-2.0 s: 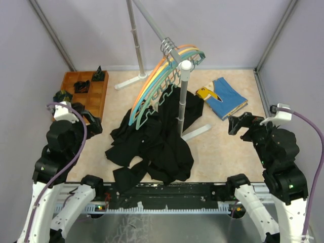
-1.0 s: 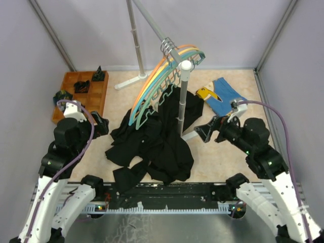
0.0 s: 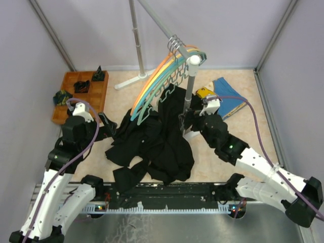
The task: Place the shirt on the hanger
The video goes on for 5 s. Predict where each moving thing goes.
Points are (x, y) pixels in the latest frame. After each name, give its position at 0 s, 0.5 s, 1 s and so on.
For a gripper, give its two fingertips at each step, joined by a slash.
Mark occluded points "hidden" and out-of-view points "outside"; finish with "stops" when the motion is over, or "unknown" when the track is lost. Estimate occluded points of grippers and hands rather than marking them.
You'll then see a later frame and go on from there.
white clothes rack: (165, 70) (174, 63) (176, 59) stops
orange hanger: (164, 71) (188, 62) (185, 56) (185, 61) (185, 59) (186, 61) stops
yellow hanger: (166, 74) (191, 64) (188, 58) (188, 64) (187, 62) (188, 63) (189, 62) stops
blue hanger: (168, 77) (193, 67) (190, 61) (190, 67) (190, 64) (191, 65) (192, 65) (192, 64) stops
green hanger: (171, 82) (196, 71) (193, 64) (193, 71) (194, 68) (195, 69) (196, 68) (195, 67) stops
folded blue and yellow cloth: (222, 98) (223, 95) (225, 91) (225, 90) (225, 90) (225, 90) (225, 90) (225, 90) (225, 90) (224, 90) (230, 96)
robot's left gripper: (99, 128)/(116, 124) (103, 128)/(120, 124) (107, 129)/(123, 125) (109, 129)/(125, 125) stops
robot's right gripper: (180, 115)/(199, 113) (196, 104)/(213, 105) (196, 97)/(213, 98) (215, 112)/(233, 116) (223, 111)/(236, 123) (230, 98)/(239, 110) (233, 102)/(237, 107) (244, 114)/(244, 115) (240, 95)/(247, 107) (235, 93)/(241, 104) (239, 101)/(239, 101)

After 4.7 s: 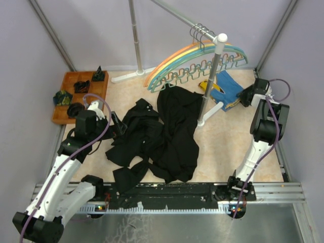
white clothes rack: (175, 61) (175, 61) (175, 61) (175, 61) (175, 61) (175, 61) (175, 61) (175, 62) (175, 62) (180, 60) (189, 59)
orange hanger: (187, 59) (188, 58) (188, 58) (189, 58) (189, 58) (189, 57) (189, 57) (189, 58) (190, 58) (195, 54) (210, 52)
yellow hanger: (190, 61) (191, 60) (191, 60) (191, 60) (192, 59) (192, 59) (192, 59) (192, 60) (192, 60) (198, 56) (213, 54)
blue hanger: (193, 63) (193, 62) (193, 62) (194, 62) (195, 62) (195, 61) (195, 61) (195, 62) (195, 62) (200, 58) (216, 55)
green hanger: (197, 66) (197, 66) (198, 65) (198, 65) (199, 64) (199, 64) (199, 64) (199, 64) (199, 65) (204, 60) (219, 57)
black shirt with white label: (177, 135) (177, 135) (177, 135) (177, 135) (178, 135) (180, 135) (173, 135) (159, 136) (155, 137) stops
black buttoned shirt: (134, 142) (134, 142) (134, 142) (134, 142) (136, 142) (140, 141) (131, 145) (108, 153) (105, 151) stops
folded blue and yellow cloth: (224, 90) (235, 102) (244, 111) (245, 111) stops
robot's left gripper: (111, 130)/(126, 126) (111, 130)/(126, 126) (111, 130)/(126, 126) (117, 128)/(132, 124) (144, 128)/(158, 128) (160, 131)/(175, 133) (161, 136)/(161, 136) (117, 140)/(117, 140) (106, 140)/(114, 135) (105, 142)/(118, 134) (106, 127)/(121, 122)
robot's right gripper: (237, 96)/(239, 101) (247, 112)/(247, 112) (250, 121)/(257, 137) (203, 113)/(221, 117) (195, 125)/(213, 127) (195, 128)/(212, 129) (196, 128)/(213, 129) (197, 129)/(214, 131) (198, 120)/(214, 126) (197, 112)/(212, 117) (212, 107)/(227, 114)

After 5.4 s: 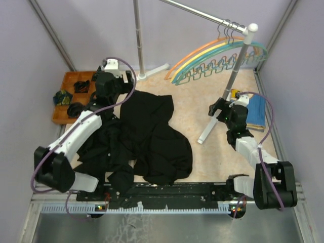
white clothes rack: (188, 60) (187, 60) (188, 60) (187, 61) (181, 61) (177, 58) (174, 56) (172, 55) stops
orange hanger: (211, 54) (209, 56) (210, 56) (208, 57) (208, 59) (206, 53) (205, 48) (207, 48) (209, 44) stops
yellow hanger: (214, 56) (213, 58) (215, 59) (213, 59) (212, 61) (212, 55) (211, 49) (213, 48) (214, 44) stops
blue hanger: (217, 57) (216, 60) (220, 60) (216, 61) (217, 62) (216, 56) (215, 50) (217, 50) (219, 45) stops
green hanger: (220, 59) (220, 62) (225, 63) (220, 64) (222, 65) (221, 59) (220, 52) (222, 51) (223, 46) stops
robot's left gripper: (114, 80)/(132, 80) (124, 53)/(138, 57) (136, 46)/(145, 51) (141, 52)/(144, 54) (128, 63)/(131, 64) (116, 65)/(121, 65) (113, 64)/(122, 63) (105, 71)/(119, 68) (107, 103)/(122, 97) (97, 121)/(114, 115) (101, 130)/(117, 124)
robot's right gripper: (211, 106)/(226, 111) (209, 105)/(224, 110) (209, 105)/(224, 111) (210, 105)/(225, 111) (213, 100)/(227, 104) (209, 82)/(221, 83) (206, 81)/(222, 82) (209, 87)/(226, 88) (200, 116)/(215, 120) (166, 151)/(182, 144) (151, 160)/(164, 148)

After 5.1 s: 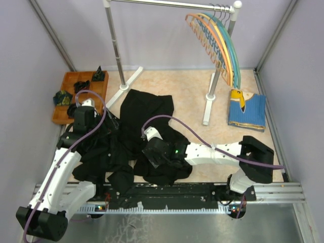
black shirt with white label: (154, 137) (158, 130) (162, 122) (166, 116) (163, 125) (161, 133) (162, 133) (161, 126) (172, 117) (183, 122) (183, 140)
robot's left gripper: (102, 131)/(117, 124) (102, 133)/(117, 126) (100, 131)/(115, 124) (103, 128)/(117, 122) (106, 130)/(120, 124) (106, 130)/(121, 124) (107, 130)/(122, 125) (106, 130)/(121, 124) (110, 123)/(124, 121) (121, 123)/(133, 122) (129, 128)/(142, 125)
robot's right gripper: (153, 159)/(163, 150) (168, 136)/(169, 136) (174, 63)/(174, 62) (199, 20)/(199, 20) (201, 105)/(224, 100) (164, 140)/(181, 131) (163, 160)/(173, 148) (172, 136)/(172, 136) (182, 60)/(182, 60) (166, 88)/(167, 88) (198, 121)/(212, 123)

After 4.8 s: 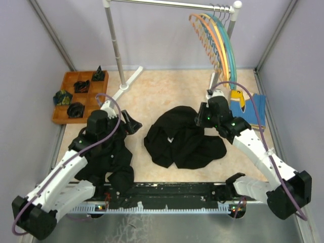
black shirt with white label: (183, 140) (183, 140) (182, 140) (182, 140) (176, 134) (168, 126) (167, 125) (171, 129) stops
robot's left gripper: (128, 128)/(141, 125) (128, 128)/(141, 125) (139, 141)/(154, 143) (148, 140)/(153, 140) (153, 135)/(153, 135) (140, 90)/(140, 90) (137, 93)/(151, 94) (148, 125)/(162, 130) (171, 149)/(185, 155) (171, 153)/(181, 156) (159, 145)/(159, 145)
robot's right gripper: (195, 119)/(200, 119) (193, 121)/(208, 118) (170, 144)/(181, 136) (165, 140)/(176, 135) (173, 134)/(175, 133) (168, 112)/(168, 112) (189, 101)/(190, 101) (196, 123)/(210, 122) (206, 130)/(220, 133) (206, 130)/(220, 134) (203, 129)/(217, 131)

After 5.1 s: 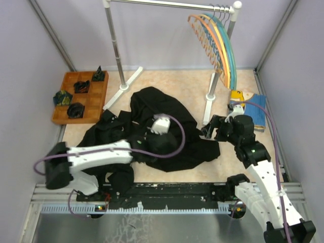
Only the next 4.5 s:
black shirt with white label: (170, 130) (168, 123) (160, 103) (154, 96) (160, 123) (165, 148) stops
robot's left gripper: (156, 138)/(156, 138) (156, 107)/(156, 107) (146, 61)/(146, 61) (144, 44)/(144, 44) (155, 112)/(155, 112) (138, 130)/(148, 135) (132, 136)/(147, 135) (128, 145)/(141, 139) (131, 140)/(142, 133) (134, 138)/(138, 136)
robot's right gripper: (202, 128)/(216, 130) (188, 130)/(202, 123) (199, 121)/(216, 113) (202, 121)/(219, 114) (203, 122)/(220, 116) (191, 128)/(208, 122) (181, 127)/(197, 121) (173, 123)/(188, 114) (169, 123)/(182, 114) (157, 123)/(165, 111)

